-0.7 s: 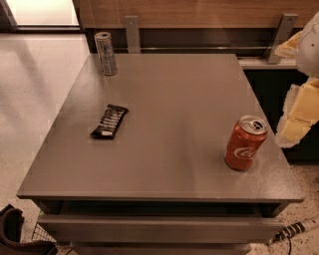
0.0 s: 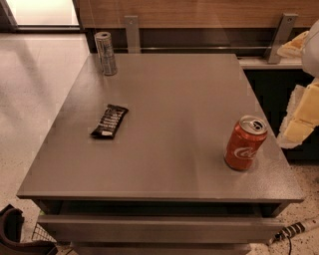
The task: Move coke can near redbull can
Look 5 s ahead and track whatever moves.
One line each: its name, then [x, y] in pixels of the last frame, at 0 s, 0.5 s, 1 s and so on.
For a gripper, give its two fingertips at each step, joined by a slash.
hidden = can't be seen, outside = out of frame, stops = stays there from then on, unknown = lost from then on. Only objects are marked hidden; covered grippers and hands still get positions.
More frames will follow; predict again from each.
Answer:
red coke can: [245, 143] [245, 143] [245, 143] [245, 143] [245, 143] [245, 143] [245, 143] [245, 143] [244, 144] [242, 135] [221, 99]
robot gripper: [284, 143]/[279, 52] [289, 147]/[286, 57] [288, 155]/[289, 67] [281, 165]/[286, 82] [266, 177]/[274, 99] [251, 179]/[261, 108] [240, 166]/[251, 120] [233, 154]/[245, 130] [232, 155]/[244, 130] [230, 145]/[242, 121] [209, 106]/[220, 87]

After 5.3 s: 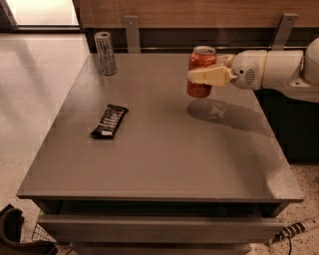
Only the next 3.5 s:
red coke can: [201, 72] [176, 62] [157, 59] [140, 59] [130, 63] [127, 64] stops
robot gripper: [189, 76]/[200, 61] [164, 64]/[175, 53] [146, 62]/[156, 51] [129, 63]/[139, 51] [119, 67]/[128, 54] [116, 68]/[126, 55] stops

